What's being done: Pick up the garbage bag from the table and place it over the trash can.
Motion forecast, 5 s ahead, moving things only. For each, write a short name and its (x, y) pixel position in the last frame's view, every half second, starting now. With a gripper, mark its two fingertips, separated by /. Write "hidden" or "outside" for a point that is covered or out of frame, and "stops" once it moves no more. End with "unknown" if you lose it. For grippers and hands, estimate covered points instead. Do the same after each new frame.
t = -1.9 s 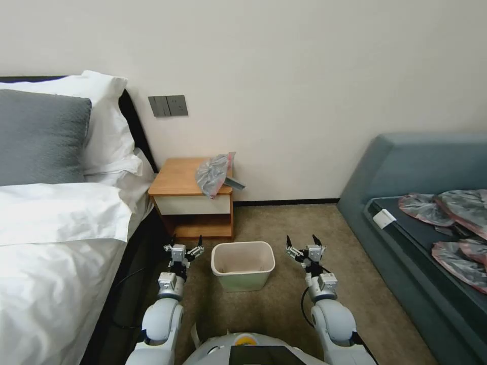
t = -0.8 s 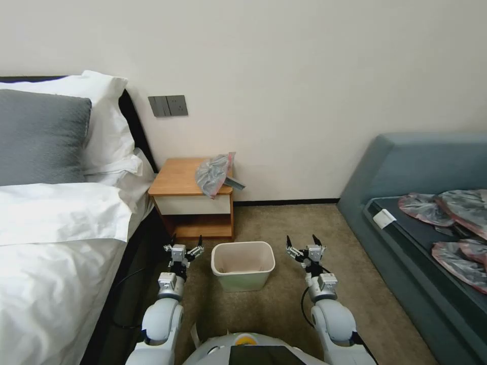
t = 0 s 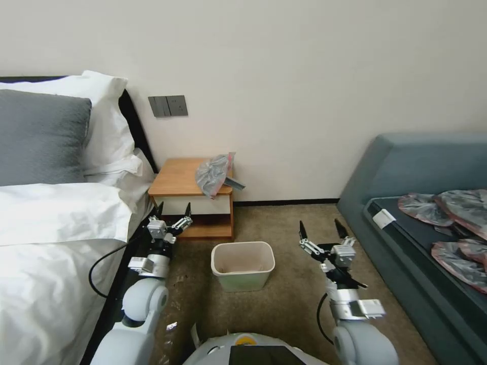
gray garbage bag: (216, 175) (216, 175) (216, 175) (216, 175) (216, 175) (216, 174) (215, 174) (216, 174) (217, 174) (214, 188) (215, 217)
robot's left gripper: (165, 203)/(191, 203) (167, 209)/(192, 209) (166, 214)/(191, 214) (168, 219)/(192, 219) (168, 222)/(192, 222) (167, 224)/(191, 224) (167, 224)/(191, 224) (168, 225)/(191, 224) (166, 226)/(190, 224) (161, 227)/(185, 223) (159, 227)/(183, 223)
robot's right gripper: (336, 220)/(301, 222) (336, 219)/(302, 225) (302, 194)/(281, 210) (272, 188)/(259, 206) (255, 184)/(246, 201) (244, 172)/(236, 191) (240, 176)/(235, 187) (238, 182)/(237, 183) (239, 181)/(239, 181) (239, 191)/(239, 191) (241, 223)/(241, 223)

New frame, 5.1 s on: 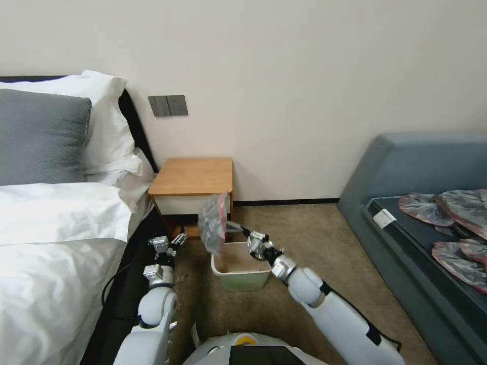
gray garbage bag: (215, 224) (218, 250) (219, 253) (233, 256) stops
robot's left gripper: (159, 227)/(182, 223) (164, 227)/(187, 223) (168, 227)/(191, 224) (172, 228)/(195, 226) (184, 224)/(206, 223) (202, 248)/(224, 251) (201, 253)/(221, 253) (207, 254)/(225, 256) (202, 256)/(222, 257) (199, 250)/(219, 249) (204, 254)/(223, 254)
robot's right gripper: (241, 228)/(241, 228) (245, 251)/(245, 251) (250, 251)/(247, 256) (261, 247)/(252, 264) (277, 242)/(265, 264) (292, 222)/(272, 242) stops

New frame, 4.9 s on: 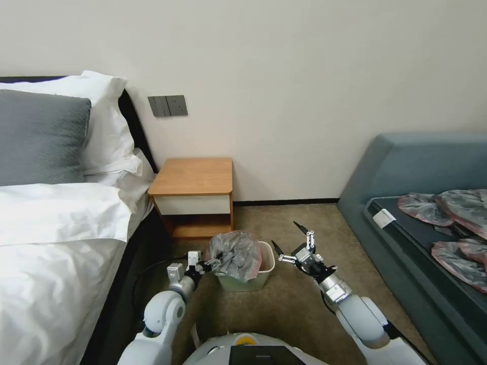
gray garbage bag: (236, 254) (235, 253) (232, 256) (228, 254) (222, 245) (218, 237) (217, 237) (217, 237) (218, 238) (219, 238) (223, 236)
pale green trash can: (243, 266) (243, 266) (242, 269) (239, 267) (233, 257) (228, 247) (227, 247) (227, 247) (227, 248) (228, 248) (227, 244)
robot's left gripper: (203, 253)/(222, 253) (207, 255)/(223, 254) (216, 257)/(221, 257) (214, 255)/(214, 255) (204, 237)/(205, 237) (200, 234)/(201, 234) (199, 233)/(200, 233) (199, 234)/(200, 234) (199, 235)/(200, 235) (201, 233)/(201, 233) (202, 229)/(203, 229)
robot's right gripper: (294, 223)/(272, 242) (292, 224)/(271, 243) (291, 224)/(270, 243) (291, 222)/(269, 241) (279, 210)/(251, 224) (260, 218)/(238, 234) (248, 216)/(229, 229) (246, 218)/(233, 228) (237, 223)/(235, 224) (238, 216)/(238, 216) (260, 213)/(260, 213)

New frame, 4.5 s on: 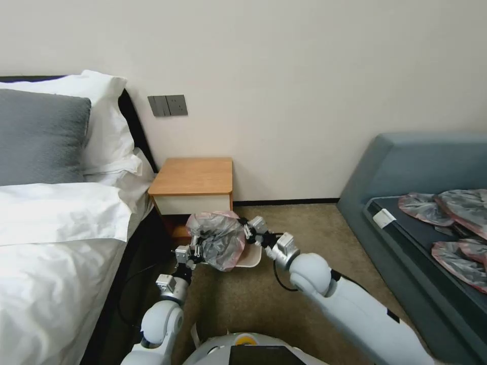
gray garbage bag: (219, 238) (223, 236) (227, 233) (229, 231) (223, 230) (227, 230) stops
pale green trash can: (228, 248) (227, 244) (227, 239) (226, 235) (220, 234) (222, 234) stops
robot's left gripper: (201, 233)/(201, 233) (202, 229)/(203, 229) (201, 224)/(202, 224) (197, 226)/(197, 226) (189, 228)/(190, 228) (194, 228)/(195, 228) (196, 228)/(197, 228) stops
robot's right gripper: (238, 216)/(238, 216) (260, 213)/(260, 213) (271, 222)/(271, 222) (275, 228)/(267, 237) (276, 216)/(253, 231) (256, 206)/(249, 233) (233, 215)/(236, 241) (235, 222)/(242, 245) (238, 217)/(246, 238) (237, 219)/(243, 233) (243, 227)/(244, 230)

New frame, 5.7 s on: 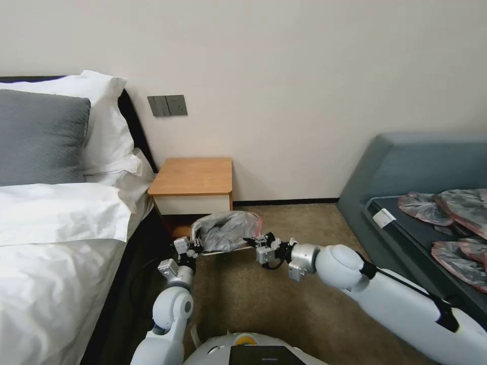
gray garbage bag: (228, 231) (226, 232) (225, 233) (225, 233) (226, 234) (223, 237) (222, 239) (222, 238) (224, 237) (226, 236) (228, 234)
robot's right gripper: (245, 242)/(245, 242) (243, 248)/(243, 248) (252, 253)/(252, 253) (256, 248)/(256, 248) (259, 239)/(259, 242) (241, 242)/(242, 264) (266, 207)/(246, 227) (265, 213)/(247, 227) (257, 220)/(251, 226) (253, 223)/(253, 223) (261, 214)/(261, 214)

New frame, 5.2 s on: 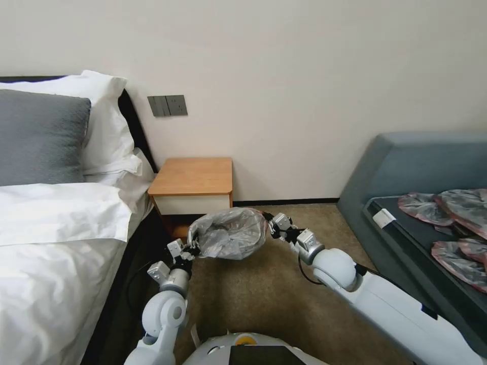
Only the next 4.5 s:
gray garbage bag: (229, 233) (232, 230) (235, 226) (237, 224) (234, 229) (226, 238) (225, 242) (229, 243) stops
pale green trash can: (224, 230) (229, 228) (233, 225) (236, 224) (232, 229) (224, 237) (224, 241) (227, 243) stops
robot's left gripper: (197, 233)/(198, 233) (204, 231)/(204, 230) (209, 229)/(209, 229) (210, 228)/(210, 228) (201, 233)/(201, 232) (194, 237)/(195, 236) (197, 231)/(198, 231) (206, 230)/(206, 230) stops
robot's right gripper: (263, 214)/(263, 214) (265, 215)/(265, 215) (269, 213)/(269, 213) (271, 214)/(271, 214) (272, 212)/(268, 216) (283, 205)/(270, 222) (256, 205)/(246, 220) (238, 232)/(237, 232) (230, 239)/(230, 239) (221, 243)/(221, 243)

